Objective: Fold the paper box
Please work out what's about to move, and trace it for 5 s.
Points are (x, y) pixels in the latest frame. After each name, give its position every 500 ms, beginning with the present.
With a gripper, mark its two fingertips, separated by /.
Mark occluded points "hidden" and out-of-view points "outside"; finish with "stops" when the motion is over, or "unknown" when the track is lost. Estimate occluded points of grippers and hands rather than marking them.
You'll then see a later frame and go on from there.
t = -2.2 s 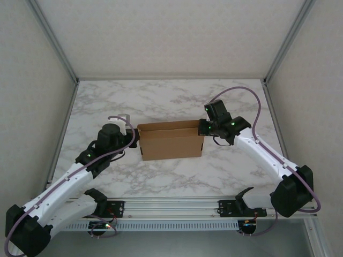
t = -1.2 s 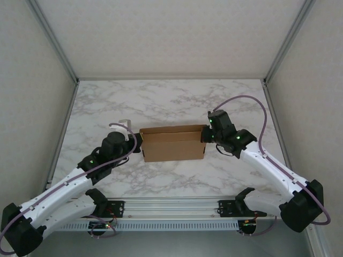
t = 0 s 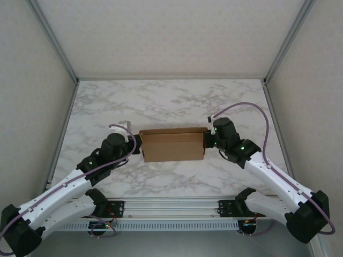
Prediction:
brown cardboard box: (173, 145) (173, 146) (174, 147) (174, 147) (174, 147) (174, 147) (175, 148) stops
robot's left gripper: (139, 135)/(139, 135) (139, 135)/(139, 135) (140, 138)/(140, 138) (140, 138)/(140, 138) (141, 138)/(141, 138) (137, 141)/(145, 141) (135, 135)/(144, 135) (141, 139)/(149, 138) (140, 143)/(146, 140) (140, 145)/(145, 142) (140, 145)/(145, 143)
robot's right gripper: (206, 133)/(206, 133) (205, 134)/(205, 134) (203, 138)/(209, 137) (204, 137)/(216, 134) (203, 133)/(210, 132) (204, 135)/(209, 134) (205, 137)/(210, 137) (205, 138)/(211, 138) (205, 140)/(210, 141) (204, 141)/(212, 141) (204, 144)/(209, 144)

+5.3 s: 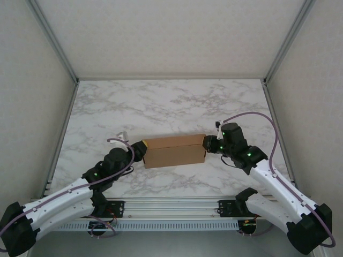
brown cardboard box: (175, 151) (174, 147) (172, 143) (170, 146) (171, 150) (174, 153) (176, 155) (174, 149) (173, 139) stops
robot's left gripper: (140, 145)/(144, 143) (140, 141)/(144, 140) (139, 132)/(142, 131) (136, 139)/(139, 138) (137, 145)/(141, 144) (140, 158)/(148, 157) (134, 149)/(147, 145) (143, 153)/(153, 150) (143, 138)/(153, 134) (115, 111)/(133, 104) (86, 133)/(103, 125)
robot's right gripper: (204, 141)/(207, 142) (203, 141)/(206, 141) (202, 135)/(205, 135) (201, 146)/(205, 145) (201, 155)/(205, 154) (203, 156)/(210, 155) (198, 153)/(210, 153) (196, 151)/(205, 152) (194, 138)/(202, 140) (207, 113)/(225, 117) (222, 124)/(242, 124)

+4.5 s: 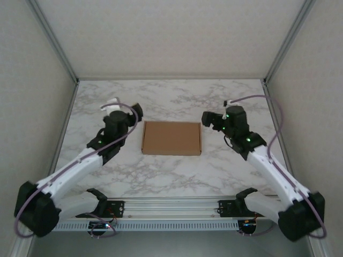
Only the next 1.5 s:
robot's left gripper: (116, 112)/(134, 105) (86, 133)/(103, 125) (88, 127)/(107, 121) (90, 124)/(109, 119)
robot's right gripper: (206, 114)/(225, 118) (222, 123)/(241, 124) (226, 127)/(243, 129) (224, 124)/(242, 126)

